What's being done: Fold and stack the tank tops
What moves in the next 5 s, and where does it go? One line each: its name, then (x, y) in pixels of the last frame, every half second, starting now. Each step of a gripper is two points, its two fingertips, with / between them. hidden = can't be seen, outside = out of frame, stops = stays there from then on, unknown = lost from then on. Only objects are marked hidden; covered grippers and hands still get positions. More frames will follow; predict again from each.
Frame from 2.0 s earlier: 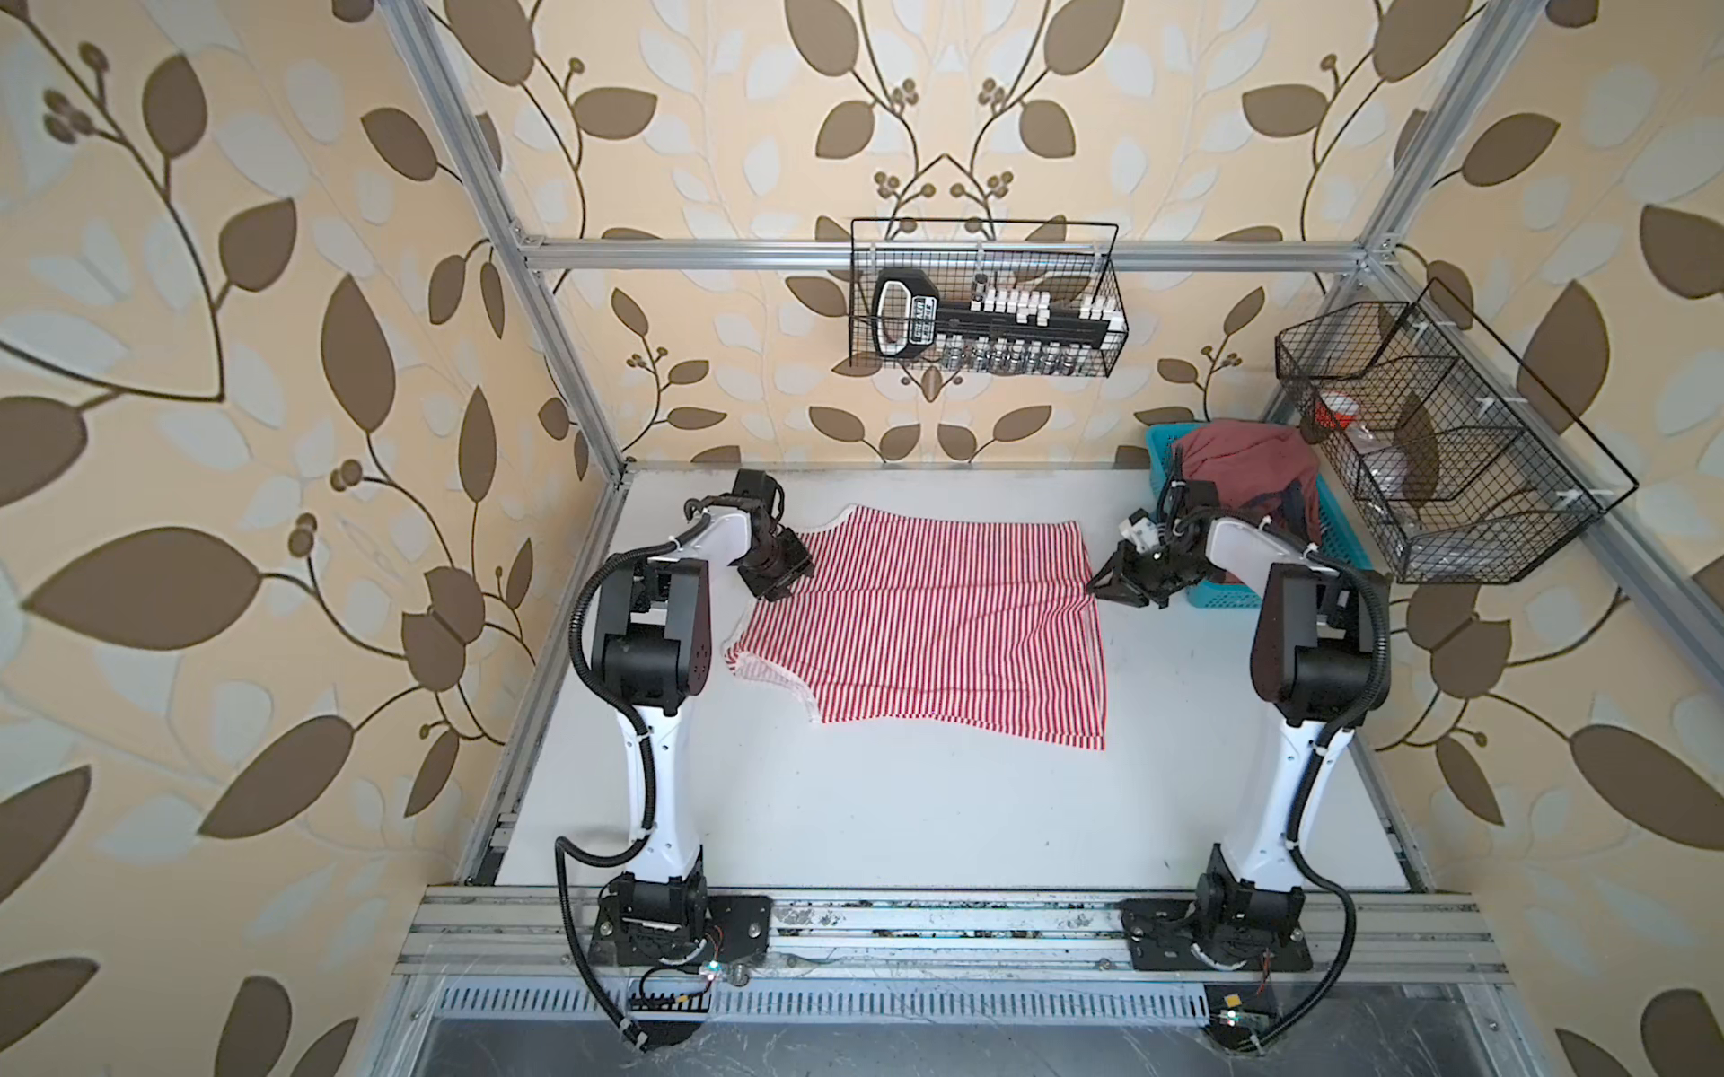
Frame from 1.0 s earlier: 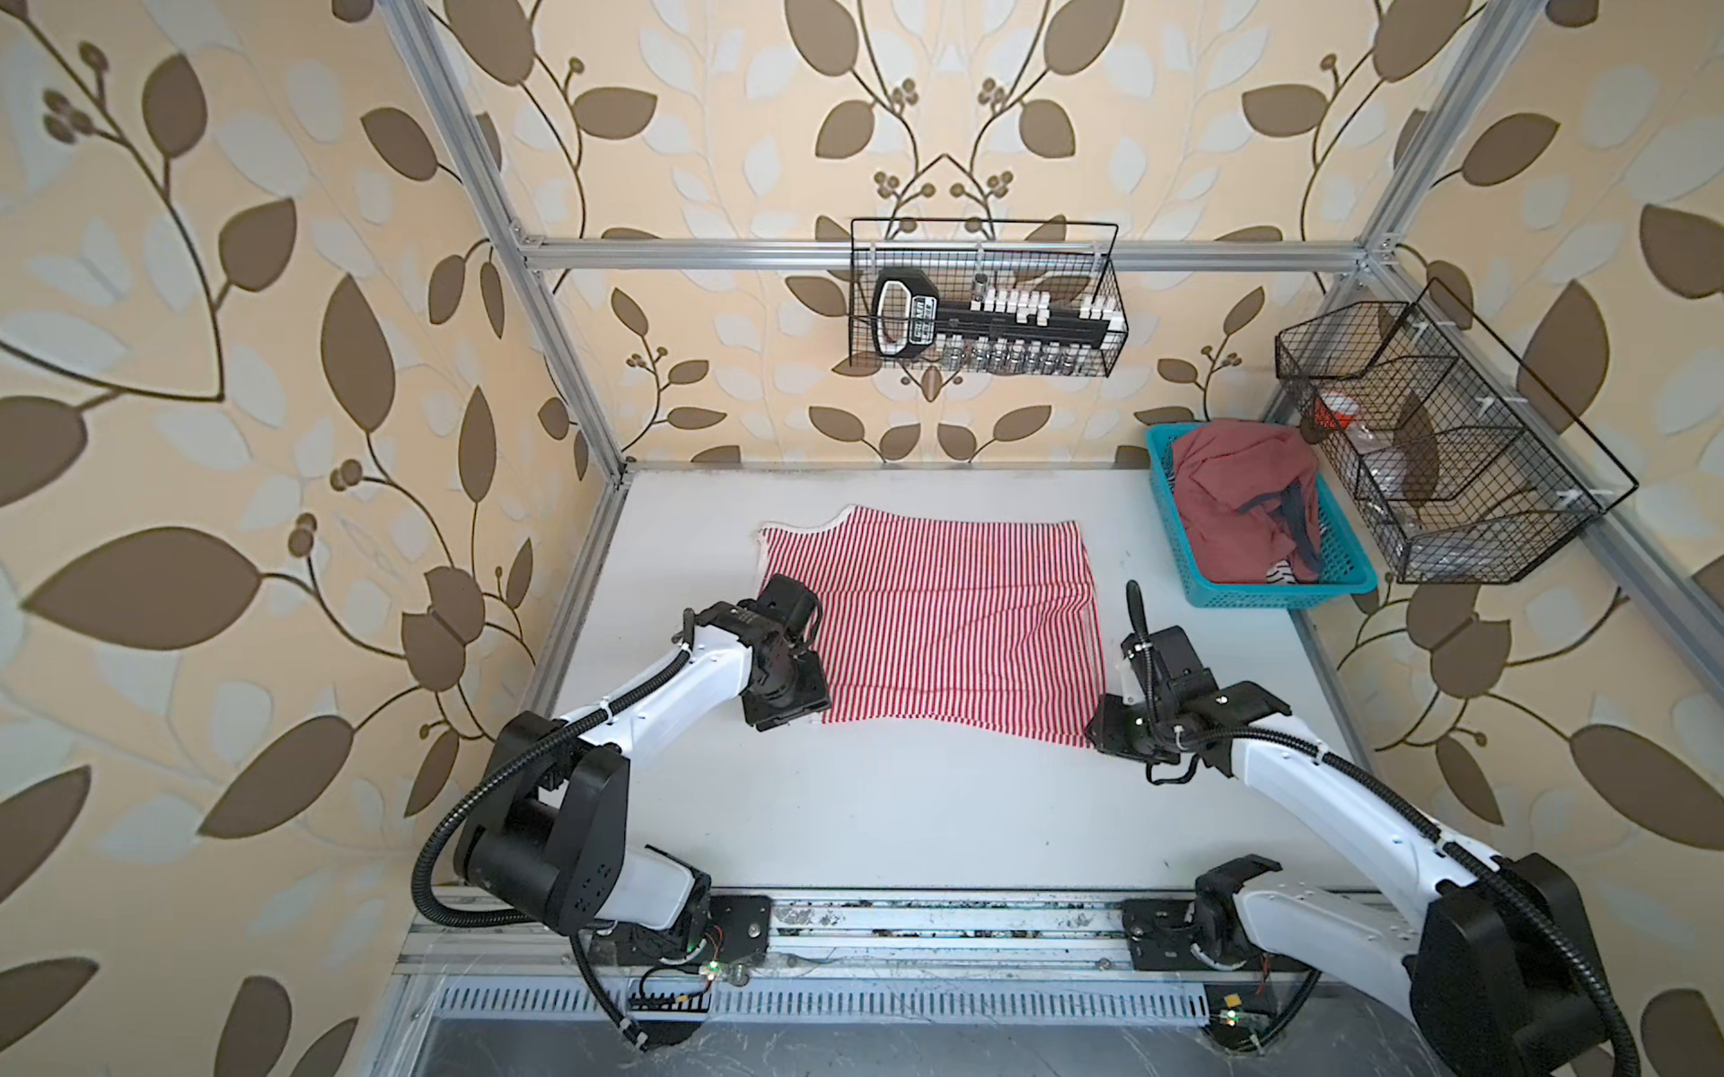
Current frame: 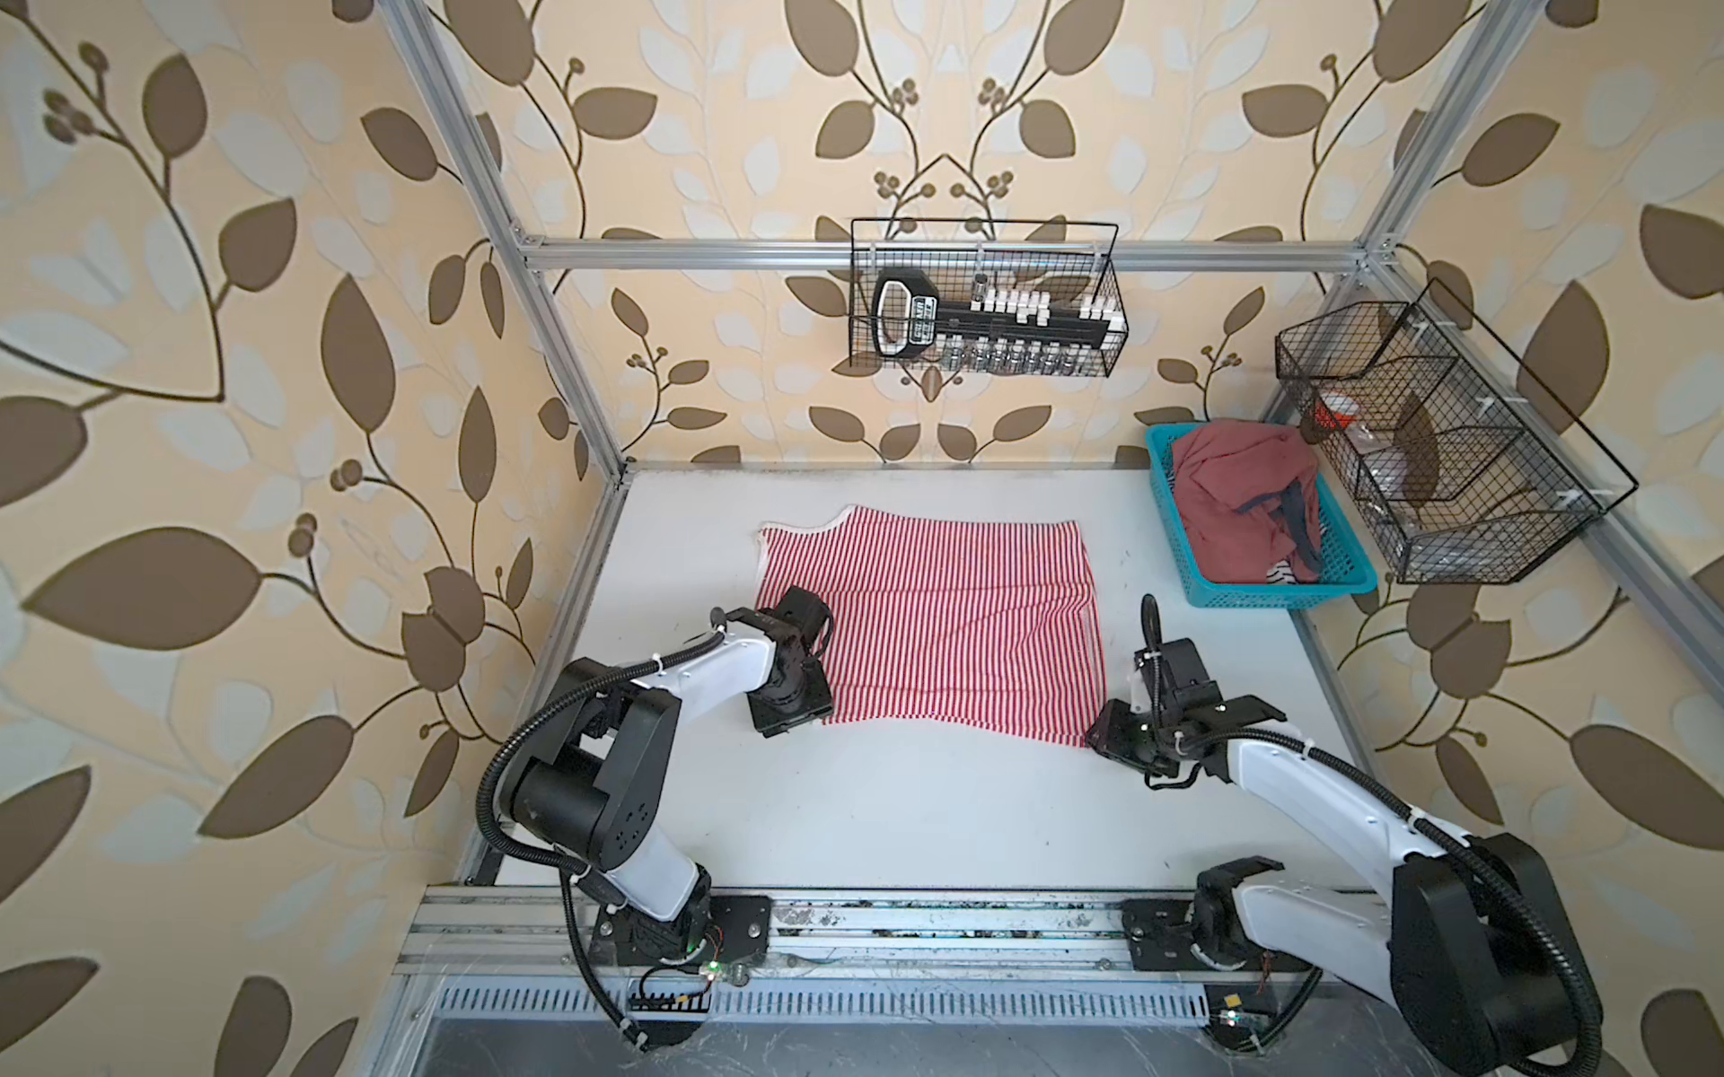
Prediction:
robot's left gripper: (787, 726)/(821, 714) (795, 720)/(819, 711) (811, 713)/(812, 712) (819, 742)/(820, 742) (822, 703)/(823, 703) (834, 677)/(834, 677) (834, 663)/(835, 663) (838, 651)/(838, 651) (837, 646)/(840, 645) (829, 605)/(854, 598) (835, 640)/(858, 633)
robot's right gripper: (1087, 739)/(1111, 749) (1081, 735)/(1106, 745) (1095, 739)/(1096, 739) (1108, 755)/(1109, 755) (1120, 745)/(1121, 745) (1121, 711)/(1122, 711) (1111, 678)/(1112, 679) (1100, 674)/(1100, 674) (1102, 664)/(1106, 666) (1107, 638)/(1119, 646) (1091, 658)/(1092, 659)

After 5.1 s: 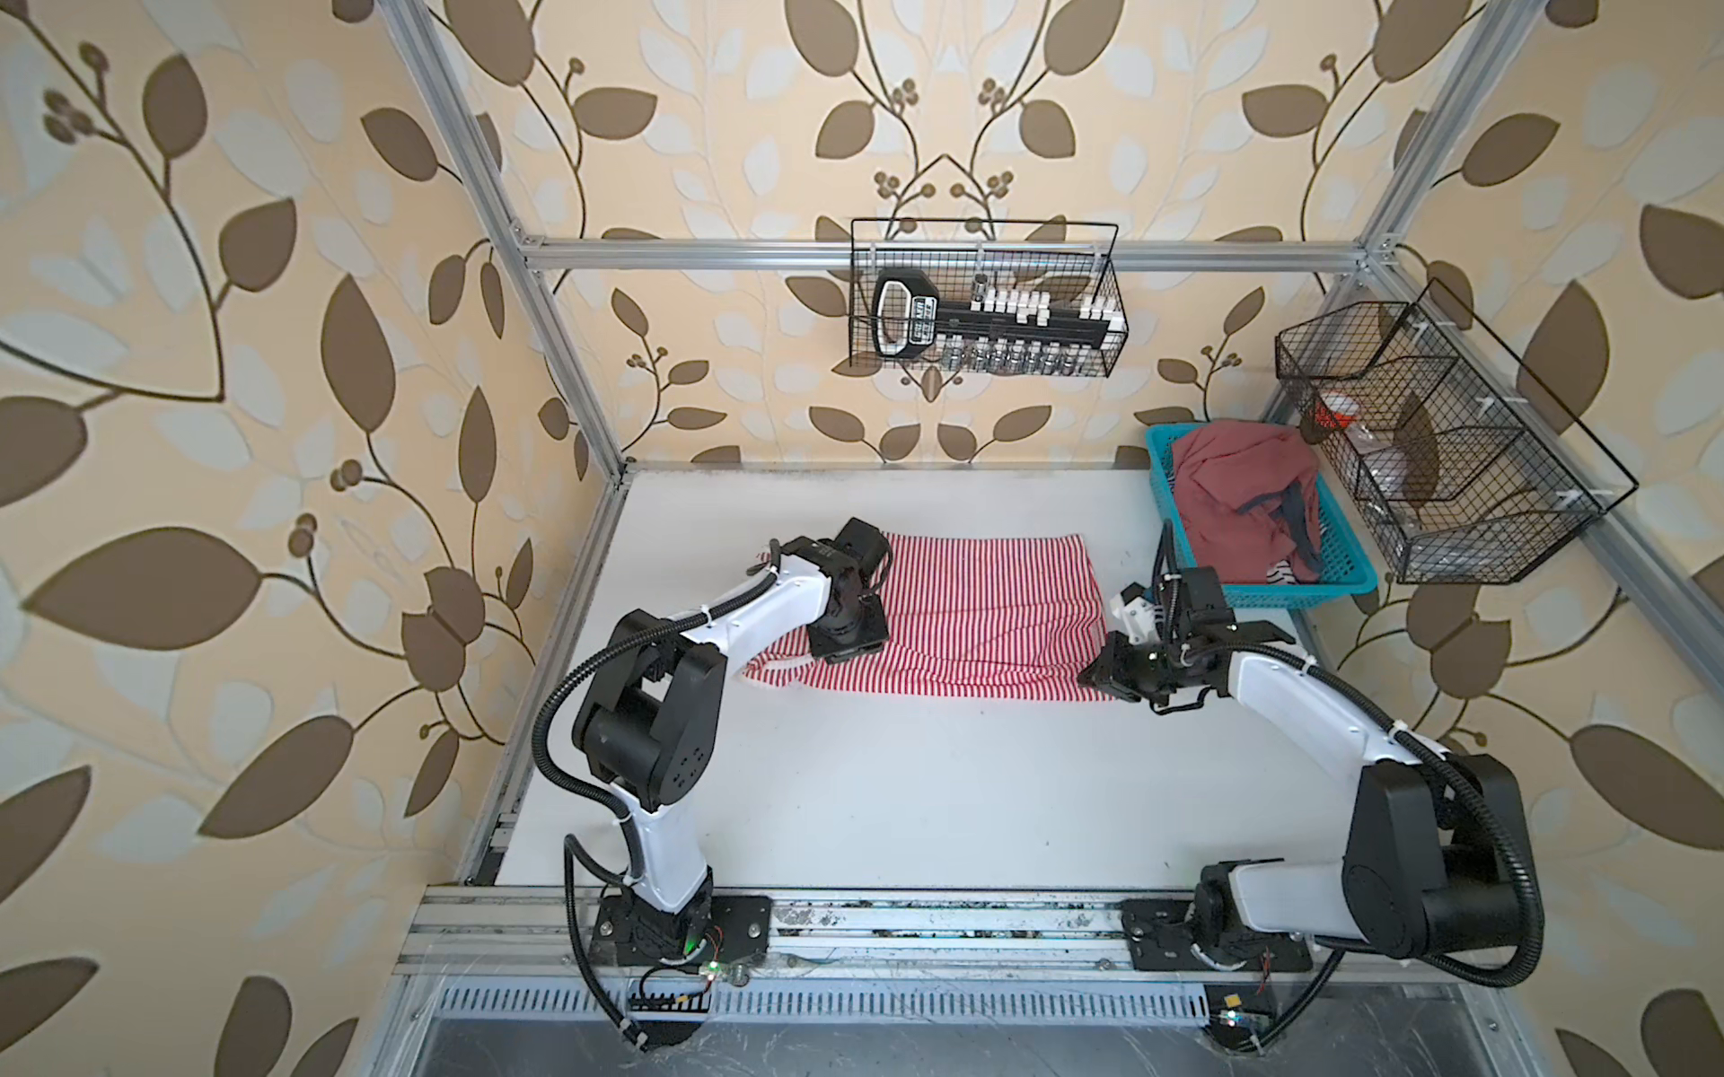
red and white striped tank top: (937, 617) (937, 617) (937, 617) (937, 617) (937, 617) (932, 622) (922, 649) (919, 665) stops
robot's left gripper: (850, 655)/(872, 649) (856, 674)/(877, 668) (850, 684)/(871, 678) (848, 679)/(870, 673) (841, 643)/(860, 636) (823, 655)/(841, 646) (802, 706)/(822, 696) (791, 624)/(820, 611) (804, 572)/(838, 560) (822, 575)/(852, 564) (824, 580)/(850, 571)
robot's right gripper: (1079, 678)/(1080, 678) (1066, 697)/(1067, 697) (1062, 662)/(1062, 662) (1069, 640)/(1069, 641) (1058, 658)/(1063, 660) (1069, 681)/(1077, 685) (1084, 729)/(1092, 733) (1094, 661)/(1113, 669) (1077, 583)/(1100, 592) (1059, 558)/(1077, 565) (1056, 559)/(1070, 564)

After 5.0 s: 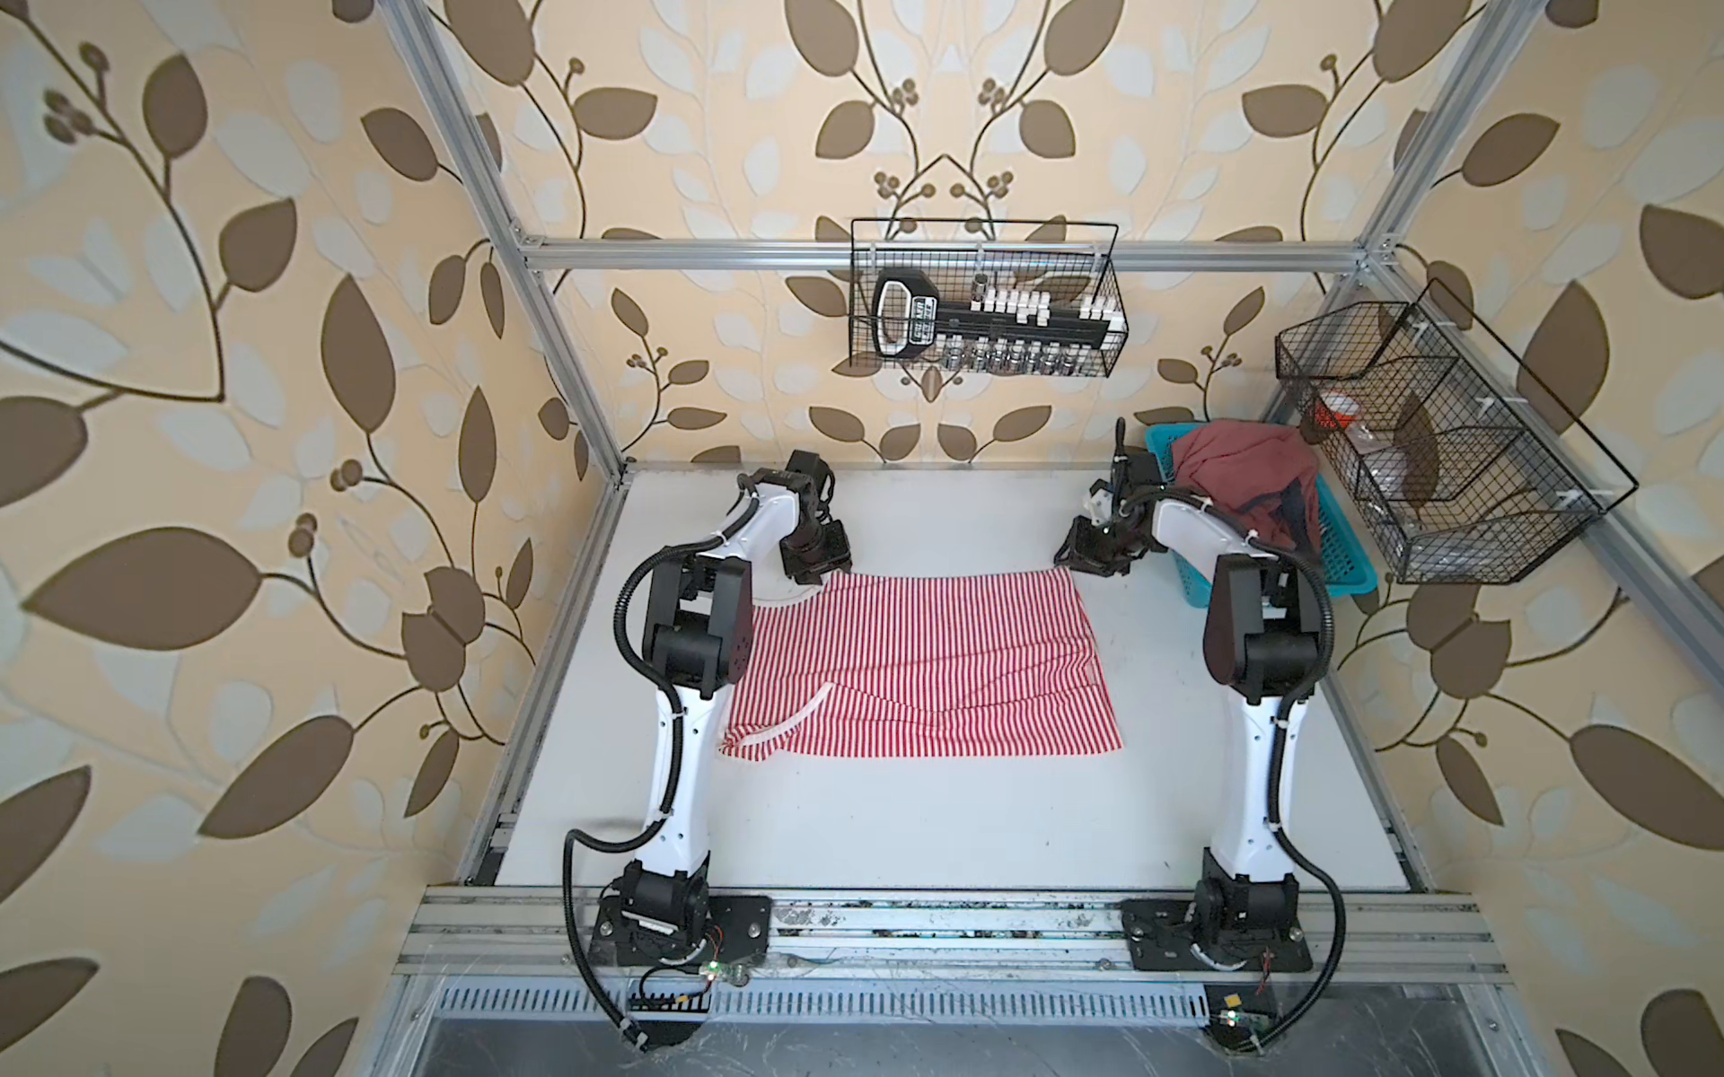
robot's left gripper: (825, 580)/(850, 570) (822, 566)/(849, 556) (825, 571)/(846, 562) (836, 569)/(837, 569) (831, 575)/(831, 574) (824, 585)/(824, 585) (819, 623)/(820, 622) (817, 667)/(824, 664) (779, 606)/(812, 594) (761, 601)/(783, 595) (743, 628)/(765, 622)
robot's right gripper: (1056, 558)/(1071, 564) (1057, 564)/(1067, 569) (1060, 568)/(1063, 569) (1061, 569)/(1062, 569) (1074, 565)/(1074, 565) (1080, 595)/(1081, 596) (1084, 648)/(1084, 648) (1086, 657)/(1090, 659) stops

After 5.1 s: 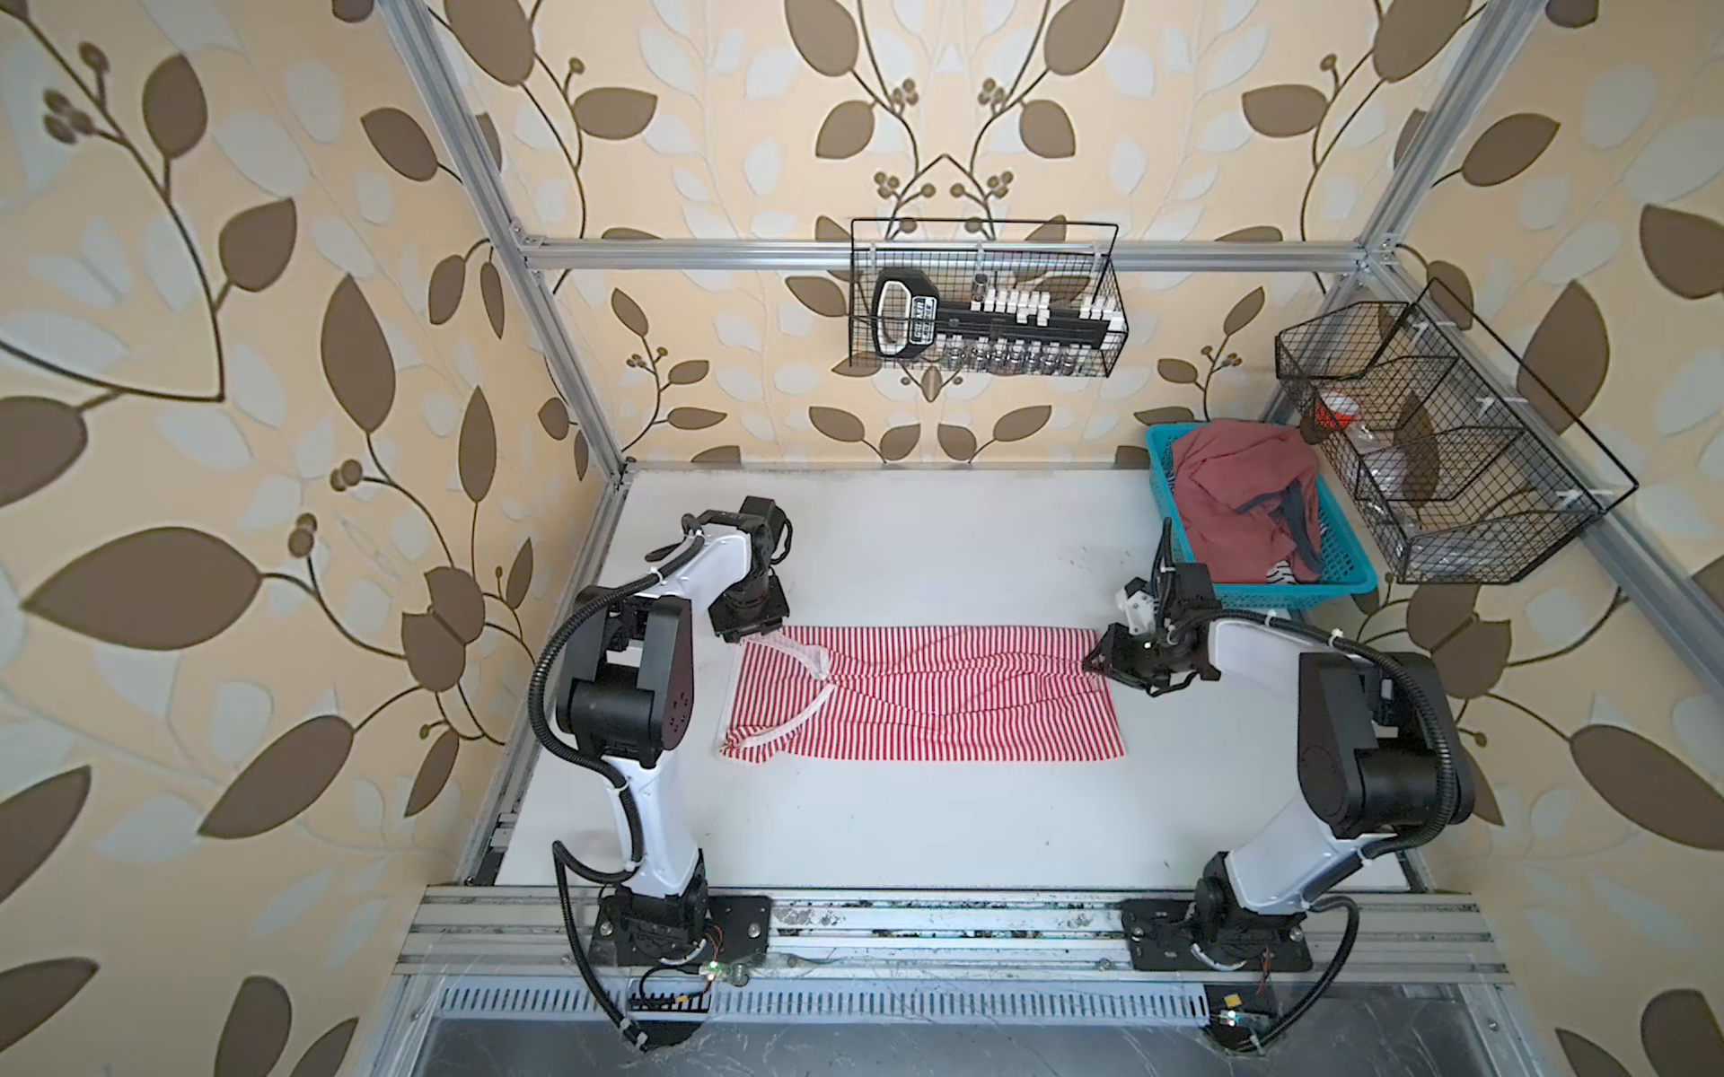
red and white striped tank top: (924, 692) (924, 692) (924, 692) (924, 692) (924, 692) (924, 692) (926, 694) (927, 689) (936, 678) (950, 673) (960, 681)
robot's left gripper: (737, 639)/(761, 632) (724, 673)/(748, 665) (742, 578)/(765, 568) (755, 616)/(776, 606) (737, 638)/(758, 627) (728, 650)/(750, 640) (773, 606)/(802, 592) (817, 674)/(843, 664) (833, 612)/(857, 606) (891, 565)/(912, 558) (951, 563)/(971, 560)
robot's right gripper: (1085, 663)/(1098, 669) (1085, 664)/(1098, 669) (1085, 664)/(1098, 669) (1085, 664)/(1098, 669) (1085, 665)/(1098, 670) (1087, 664)/(1101, 670) (1091, 634)/(1112, 640) (1061, 652)/(1066, 653) (1064, 682)/(1074, 684) (1043, 748)/(1055, 751) (1008, 809)/(1023, 812)

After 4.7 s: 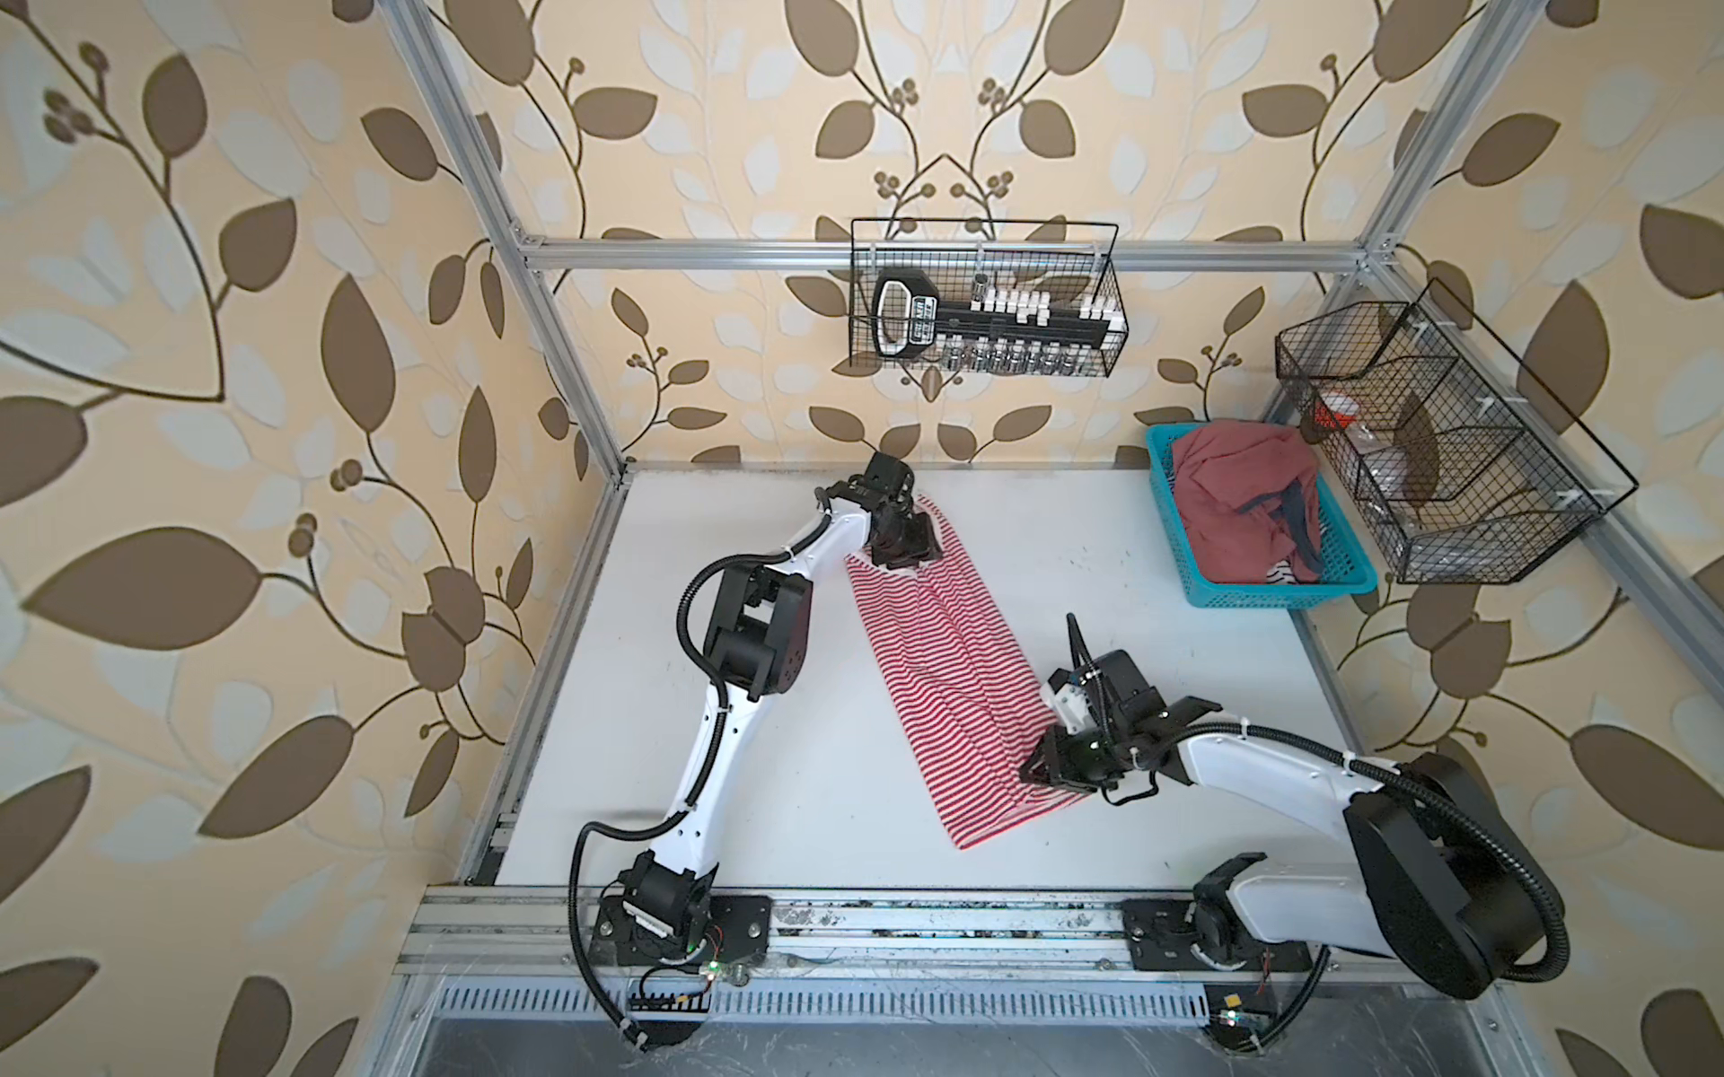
robot's left gripper: (924, 562)/(944, 557) (950, 564)/(972, 562) (941, 511)/(970, 508) (879, 607)/(896, 603) (885, 593)/(905, 588) (893, 560)/(912, 554) (883, 542)/(906, 534) (847, 574)/(877, 564) (860, 780)/(895, 775) (882, 812)/(917, 806) (910, 822)/(944, 815)
robot's right gripper: (1022, 777)/(1034, 779) (1009, 810)/(1024, 814) (987, 787)/(1004, 791) (991, 738)/(1008, 740) (1023, 800)/(1042, 801) (1015, 811)/(1035, 811) (990, 813)/(1010, 813) (1006, 788)/(1030, 787) (1036, 813)/(1060, 813) (1027, 816)/(1048, 816) (1028, 820)/(1047, 820)

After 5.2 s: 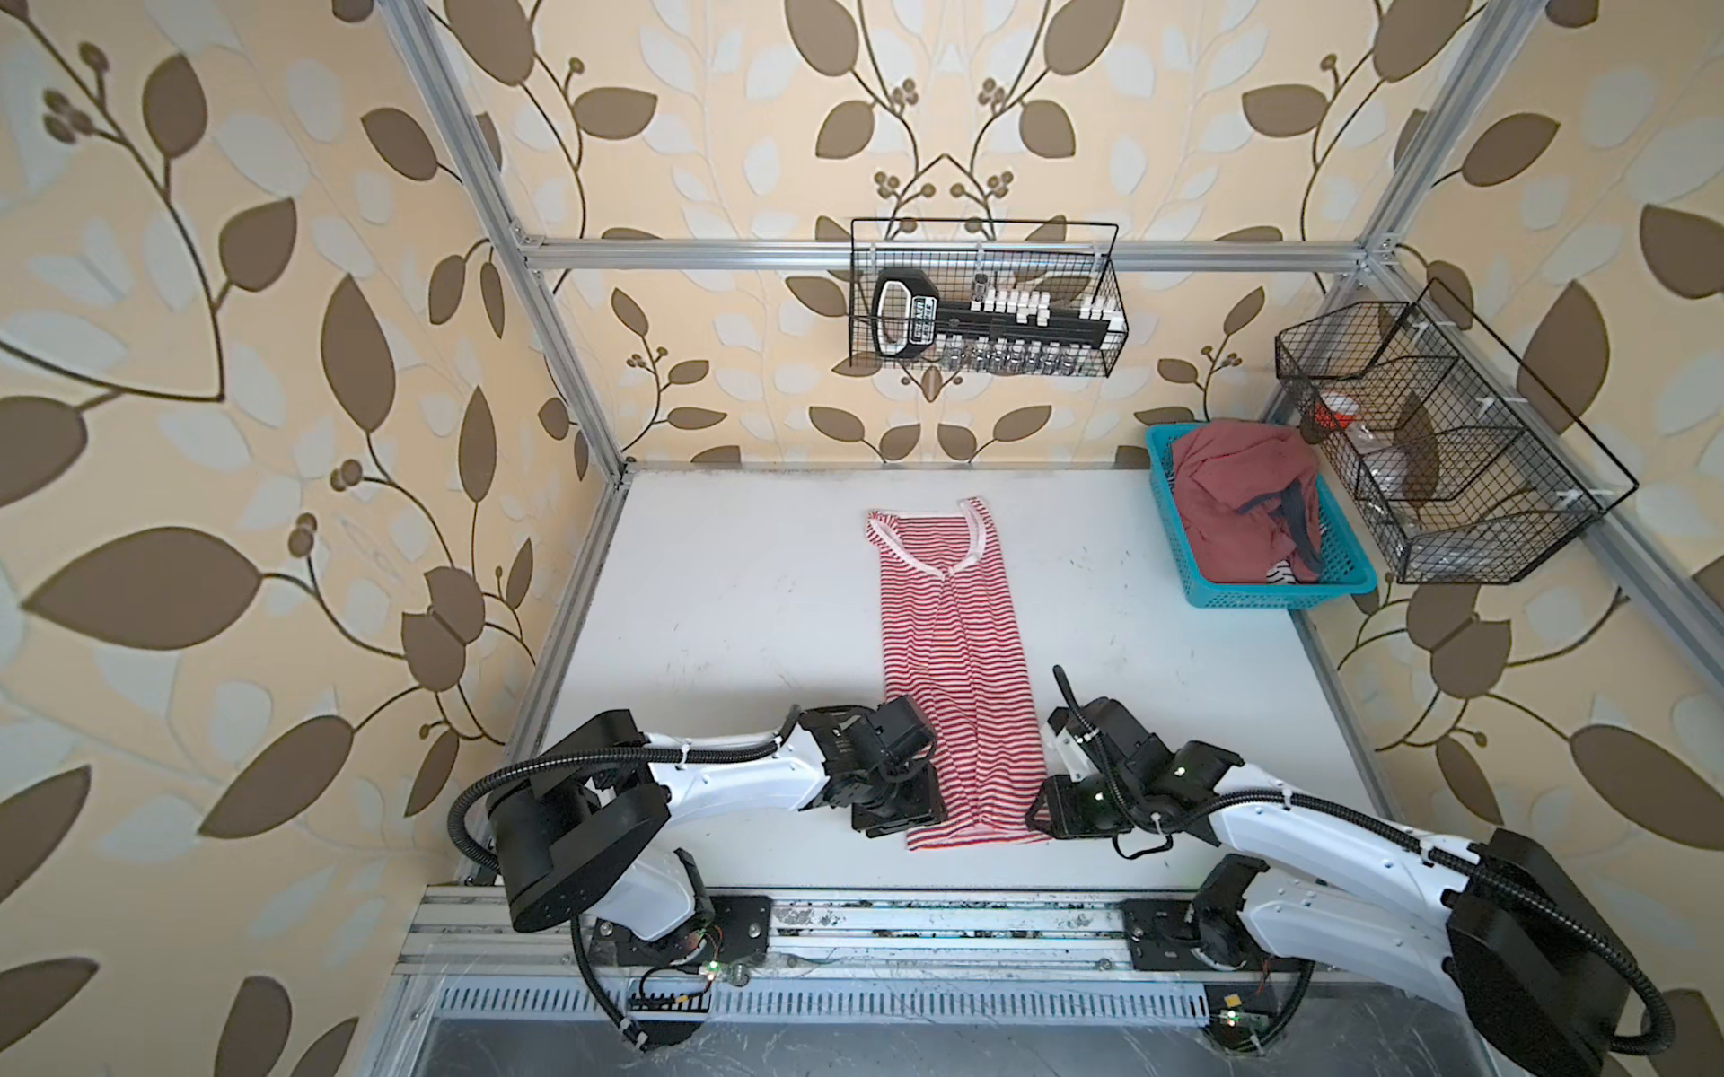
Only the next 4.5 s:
red and white striped tank top: (959, 679) (959, 679) (959, 681) (951, 695) (945, 668) (945, 633) stops
robot's left gripper: (907, 825)/(943, 818) (892, 847)/(931, 837) (915, 851)/(927, 848) (891, 862)/(892, 862) (882, 803)/(883, 803) (885, 710)/(886, 709) (898, 645)/(899, 644) (903, 627)/(903, 627) (898, 629)/(906, 626) (894, 609)/(909, 603)
robot's right gripper: (1028, 822)/(1050, 822) (1034, 828)/(1056, 828) (1043, 832)/(1046, 833) (1039, 847)/(1039, 847) (1027, 789)/(1028, 789) (1028, 708)/(1029, 708) (1021, 658)/(1021, 658) (1014, 634)/(1015, 634) (1008, 636)/(1015, 638) (1001, 618)/(1016, 624)

